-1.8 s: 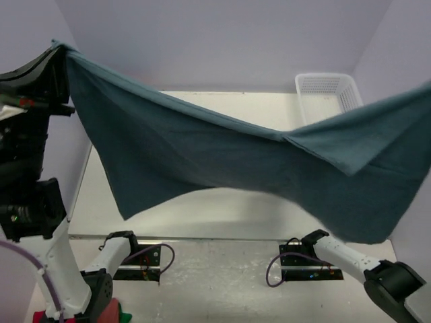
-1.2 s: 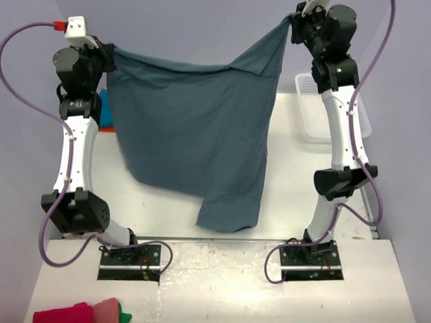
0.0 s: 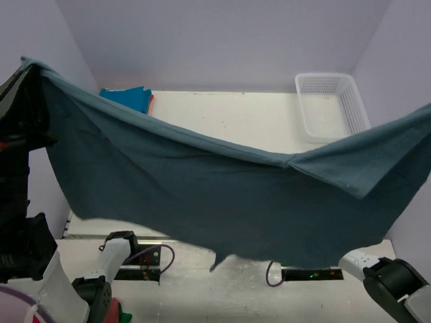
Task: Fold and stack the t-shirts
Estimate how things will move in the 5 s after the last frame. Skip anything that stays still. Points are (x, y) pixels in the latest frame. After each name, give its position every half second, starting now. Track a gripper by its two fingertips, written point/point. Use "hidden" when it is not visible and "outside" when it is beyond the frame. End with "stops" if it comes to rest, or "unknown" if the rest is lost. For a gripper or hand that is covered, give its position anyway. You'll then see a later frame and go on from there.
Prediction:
slate blue t-shirt: (232, 191) (194, 188) (216, 158) (217, 156) (217, 156) (233, 166) (250, 177) (249, 175) (240, 168) (234, 162) (233, 161)
robot's left gripper: (35, 59)/(35, 59) (136, 109)/(136, 109) (153, 122)/(153, 122) (148, 104)/(148, 104) (152, 103)/(152, 103) (152, 83)/(152, 83) (86, 91)/(86, 91) (135, 69)/(135, 69) (176, 127)/(176, 127) (181, 114)/(181, 114) (182, 95)/(182, 95)
robot's right gripper: outside (267, 66)/(267, 66) (274, 80)/(274, 80) (277, 81)/(277, 81) (283, 81)/(283, 81) (300, 68)/(300, 68) outside (375, 46)/(375, 46) (296, 79)/(296, 79) (294, 90)/(294, 90) (296, 88)/(296, 88)

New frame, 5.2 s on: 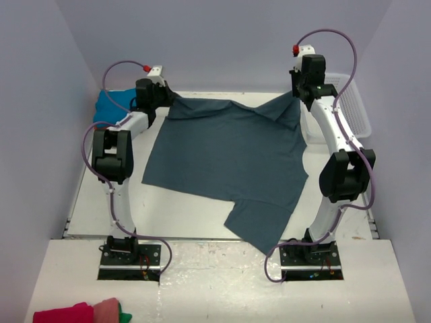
slate blue t-shirt: (233, 160) (231, 158) (229, 158) (228, 161) (227, 165) (226, 168) stops
robot's left gripper: (176, 95)/(176, 95) (160, 100)/(160, 100) (158, 89)/(158, 89) (160, 93)/(160, 93) (159, 99)/(160, 99) (158, 104)/(160, 103) (161, 112)/(163, 111) (162, 120)/(167, 119) (158, 130)/(164, 129) (153, 129)/(159, 127) (156, 126)/(162, 125)
robot's right gripper: (299, 88)/(299, 88) (304, 81)/(304, 81) (303, 80)/(303, 80) (301, 85)/(301, 85) (291, 101)/(291, 101) (288, 116)/(288, 116) (288, 134)/(288, 134) (291, 139)/(291, 139) stops

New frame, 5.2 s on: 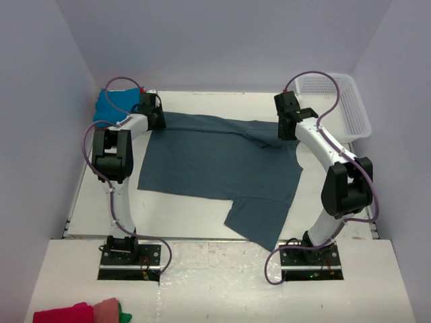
robot's left gripper: (157, 127)/(163, 126) (161, 125)/(161, 125) (159, 122)/(159, 122) (156, 118)/(156, 118) (153, 123)/(153, 123) (153, 124)/(153, 124) (154, 127)/(154, 127) (154, 129)/(154, 129) (156, 134)/(156, 134) (155, 136)/(155, 136) (149, 130)/(155, 128)
robot's right gripper: (289, 138)/(289, 138) (289, 140)/(289, 140) (290, 140)/(290, 140) (294, 140)/(294, 140) (295, 140)/(295, 140) (294, 147)/(294, 147) (294, 154)/(294, 154) (294, 153)/(294, 153) (293, 163)/(293, 163) (292, 165)/(292, 165) (283, 159)/(300, 159)

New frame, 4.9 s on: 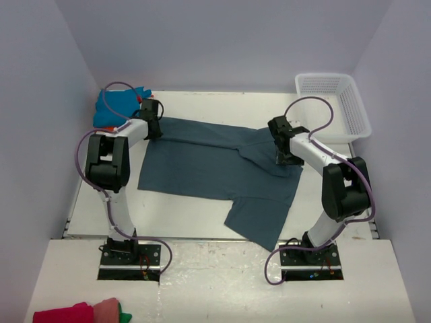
robot's left gripper: (151, 137)/(155, 136) (164, 114)/(165, 114) (173, 129)/(174, 129) (176, 130)/(177, 130) (176, 130)/(177, 130) (176, 130)/(177, 130) (176, 130)/(177, 130) (221, 136)/(223, 137) (242, 135)/(245, 136) (257, 142)/(259, 143) (258, 143)/(261, 145)
robot's right gripper: (287, 165)/(299, 165) (250, 144)/(259, 142) (249, 156)/(258, 154) (258, 164)/(265, 162) (263, 164)/(264, 164) (264, 151)/(264, 151) (269, 130)/(279, 128) (270, 137)/(281, 138) (293, 131)/(303, 135) (309, 123)/(320, 128) (308, 126)/(319, 131)

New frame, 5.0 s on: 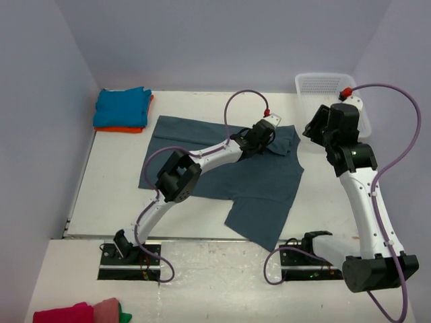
robot's left gripper: (258, 143)/(261, 145) (256, 142)/(261, 145) (256, 143)/(256, 143) (253, 143)/(256, 145) (253, 144)/(257, 146) (256, 142)/(261, 145) (257, 142)/(262, 145) (255, 143)/(259, 145) (253, 143)/(255, 144) (252, 140)/(252, 140) (247, 141)/(247, 141)
robot's right gripper: (308, 126)/(319, 131) (306, 128)/(317, 133) (304, 129)/(315, 134) (299, 135)/(309, 140) (298, 135)/(308, 140) (297, 136)/(308, 140) (298, 136)/(309, 140) (297, 136)/(308, 140) (296, 136)/(306, 140) (287, 140)/(298, 144) (282, 145)/(293, 148)

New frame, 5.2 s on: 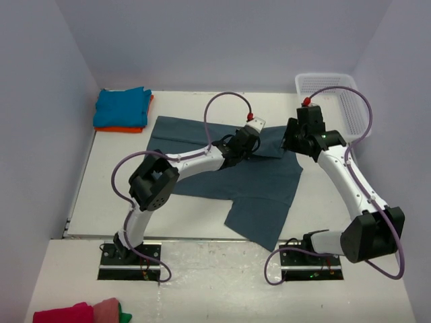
robot's left gripper: (244, 148)/(244, 148) (243, 162)/(243, 162) (243, 162)/(243, 162) (247, 157)/(247, 157) (248, 158)/(248, 158) (248, 154)/(248, 154) (246, 149)/(246, 149) (245, 147)/(245, 147) (236, 132)/(236, 132) (235, 135)/(235, 135) (228, 132)/(228, 132)
robot's right gripper: (283, 144)/(294, 147) (275, 147)/(289, 152) (273, 149)/(282, 153) (277, 154)/(284, 157) (278, 152)/(284, 155) (277, 156)/(282, 158) (276, 154)/(279, 156) (277, 157)/(277, 157) (261, 138)/(274, 146) (254, 148)/(261, 156) (259, 149)/(265, 157)

